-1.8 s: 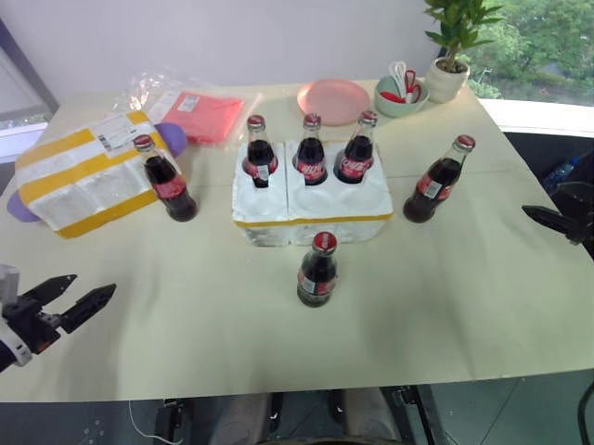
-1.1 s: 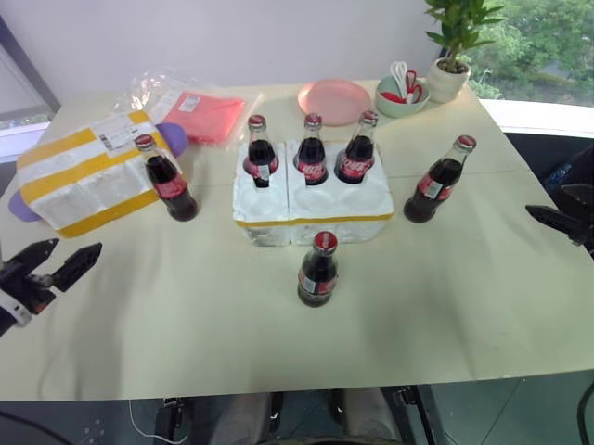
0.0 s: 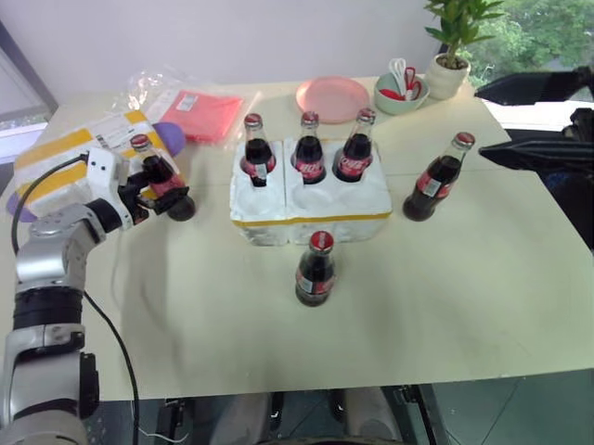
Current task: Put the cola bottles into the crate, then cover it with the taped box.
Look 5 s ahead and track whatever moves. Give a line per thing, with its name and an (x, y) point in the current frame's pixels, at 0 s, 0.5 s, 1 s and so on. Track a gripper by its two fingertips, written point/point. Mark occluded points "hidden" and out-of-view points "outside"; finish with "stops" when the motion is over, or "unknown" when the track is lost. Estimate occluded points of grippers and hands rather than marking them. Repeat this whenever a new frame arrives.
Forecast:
glass cola bottle: (168, 182) (166, 180) (189, 122) (233, 122) (259, 165) (262, 181) stops
glass cola bottle: (318, 272) (318, 272) (318, 272) (318, 272) (318, 272) (318, 272) (318, 272) (318, 272) (318, 272) (322, 277) (331, 245)
left gripper: (157, 171)/(189, 188) (159, 175)/(191, 186) (193, 122)/(222, 134) (244, 123)/(264, 141) (268, 163)/(282, 189) (272, 172)/(286, 201) (236, 179)/(245, 216) (226, 211)/(231, 257) (236, 225)/(243, 272) (237, 218)/(245, 265) (239, 213)/(248, 260)
right gripper: (478, 150)/(473, 95) (461, 169)/(460, 115) (447, 189)/(455, 139) (440, 201)/(453, 156) (439, 199)/(455, 157) (432, 200)/(449, 159) (426, 226)/(441, 182) (381, 270)/(388, 223) (326, 288)/(334, 243) (305, 297)/(319, 257) (309, 269)/(328, 234)

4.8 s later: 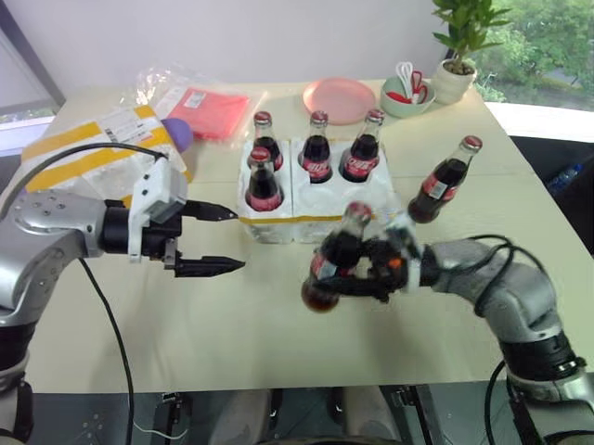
glass cola bottle: (335, 260) (325, 223) (315, 186) (319, 182) stops
glass cola bottle: (438, 182) (438, 182) (438, 182) (438, 182) (438, 182) (439, 182) (443, 183) (420, 163) (387, 150) (366, 175) (368, 180)
left gripper: (239, 217)/(246, 263) (241, 208)/(250, 255) (243, 199)/(254, 246) (252, 189)/(263, 237) (271, 179)/(282, 229) (273, 182)/(284, 231) (272, 183)/(282, 233) (272, 183)/(283, 232) (272, 183)/(283, 232) (269, 183)/(281, 232) (201, 174)/(226, 217)
right gripper: (313, 285)/(332, 248) (303, 246)/(321, 213) (293, 207)/(309, 178) (345, 207)/(366, 181) (434, 215)/(468, 199) (428, 194)/(465, 184) (415, 183)/(448, 174) (384, 167)/(416, 157) (348, 160)/(379, 145) (336, 192)/(362, 166) (394, 171)/(416, 138)

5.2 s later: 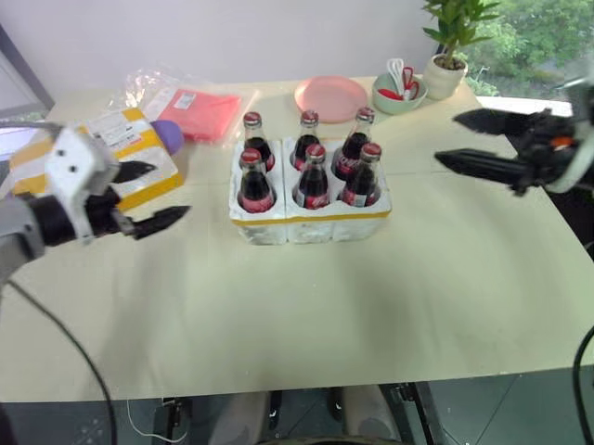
white foam box with yellow tape: (104, 167) (104, 167) (107, 165) (112, 162) (111, 161) (108, 160) (116, 165) (130, 176) (144, 187) (146, 182) (142, 171)
left gripper: (156, 167)/(191, 207) (61, 193)/(86, 221) (36, 194)/(55, 220) (48, 187)/(61, 207) (48, 186)/(58, 200) (45, 188)/(51, 199) (48, 193)/(56, 206) (61, 206)/(72, 224) (74, 220)/(88, 242) (77, 211)/(87, 228) (73, 197)/(80, 208)
right gripper: (433, 155)/(452, 118) (435, 159)/(451, 119) (455, 156)/(471, 116) (471, 151)/(490, 110) (467, 150)/(488, 111) (457, 152)/(478, 114) (448, 165)/(466, 126) (443, 182)/(457, 142) (439, 200)/(449, 157) (440, 203)/(451, 160) (446, 198)/(460, 156)

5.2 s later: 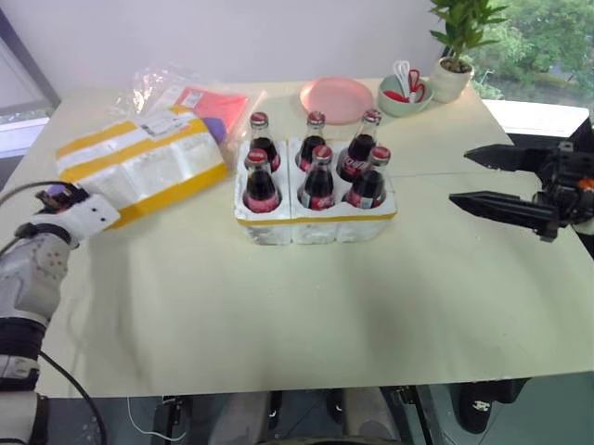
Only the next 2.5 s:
white foam box with yellow tape: (140, 167) (191, 142) (274, 137) (325, 138) (321, 153) (316, 155)
left gripper: (71, 192)/(77, 200) (108, 155)/(112, 163) (178, 136)/(182, 144) (226, 123)/(228, 131) (197, 145)/(213, 183) (151, 153)/(162, 187)
right gripper: (448, 197)/(463, 155) (452, 194)/(468, 155) (451, 197)/(468, 158) (450, 197)/(469, 159) (453, 207)/(468, 167) (455, 211)/(467, 172)

